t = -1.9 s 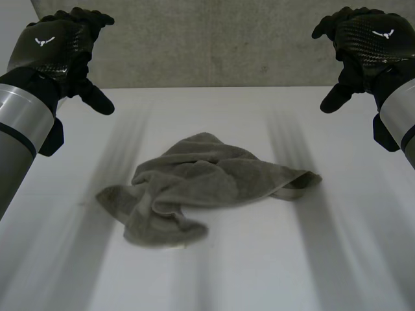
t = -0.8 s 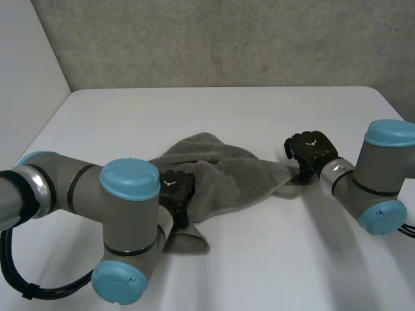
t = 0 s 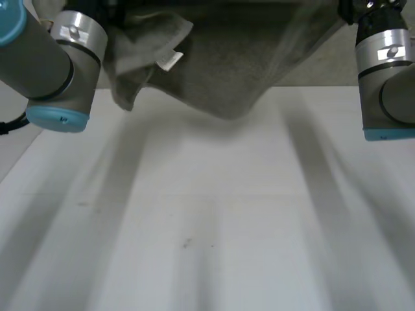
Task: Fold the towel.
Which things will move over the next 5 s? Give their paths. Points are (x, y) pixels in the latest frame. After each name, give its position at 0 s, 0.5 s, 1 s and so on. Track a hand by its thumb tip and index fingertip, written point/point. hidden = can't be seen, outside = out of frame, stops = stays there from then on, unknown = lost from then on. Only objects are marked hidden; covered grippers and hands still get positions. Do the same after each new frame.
gray towel: (215, 49) (195, 166) (198, 165) (201, 165) (211, 166) (222, 168) (220, 166) (216, 162) (212, 159) (211, 146) (217, 188)
left robot hand: (117, 23)/(123, 6) (138, 191)/(149, 175) (134, 192)/(142, 175) (130, 192)/(134, 175) (123, 160)/(131, 145) (117, 128)/(127, 115) (113, 142)/(123, 129) (110, 168)/(119, 153) (106, 193)/(114, 178) (79, 155)/(89, 135) (86, 176)/(99, 157)
right robot hand: (349, 21)/(342, 12) (295, 181)/(281, 165) (309, 174)/(298, 157) (324, 167)/(314, 149) (323, 141)/(311, 123) (322, 115)/(308, 98) (325, 133)/(310, 115) (328, 161)/(314, 142) (331, 189)/(318, 170) (345, 165)/(332, 146) (351, 165)/(332, 149)

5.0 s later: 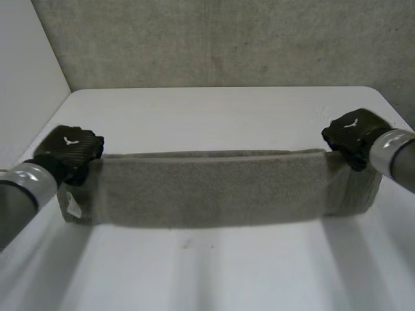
gray towel: (217, 188) (215, 175) (216, 180) (222, 181) (251, 184) (280, 188) (233, 186) (230, 190) (227, 189) (214, 193) (208, 197)
left robot hand: (86, 176)/(99, 157) (119, 153)/(130, 132) (109, 151)/(125, 97) (105, 173)/(114, 109) (105, 175)/(115, 111) (106, 177)/(115, 113) (107, 180)/(116, 116) (148, 168)/(164, 102) (154, 169)/(162, 101) (148, 162)/(151, 93) (173, 185)/(178, 123)
right robot hand: (351, 165)/(332, 149) (310, 149)/(295, 126) (335, 127)/(318, 86) (354, 190)/(337, 155) outside outside (182, 198)/(162, 170) (251, 186)/(228, 135) (273, 177)/(257, 143) (227, 204)/(206, 172) (230, 203)/(208, 160)

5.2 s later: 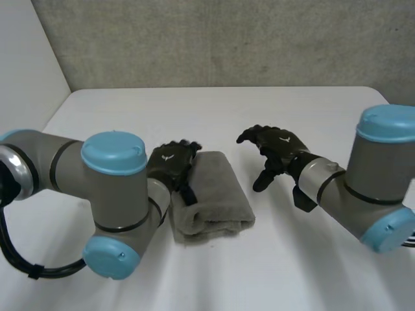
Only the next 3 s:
left robot hand: (193, 203)/(200, 147) (163, 169)/(167, 100) (133, 135)/(134, 53) (111, 109)/(109, 16) (115, 115)/(115, 23) (119, 113)/(121, 19) (120, 114)/(122, 20)
right robot hand: (256, 189)/(238, 141) (281, 161)/(266, 106) (305, 133)/(294, 71) (326, 111)/(317, 43) (330, 110)/(320, 43) (333, 108)/(323, 38) (336, 103)/(327, 30)

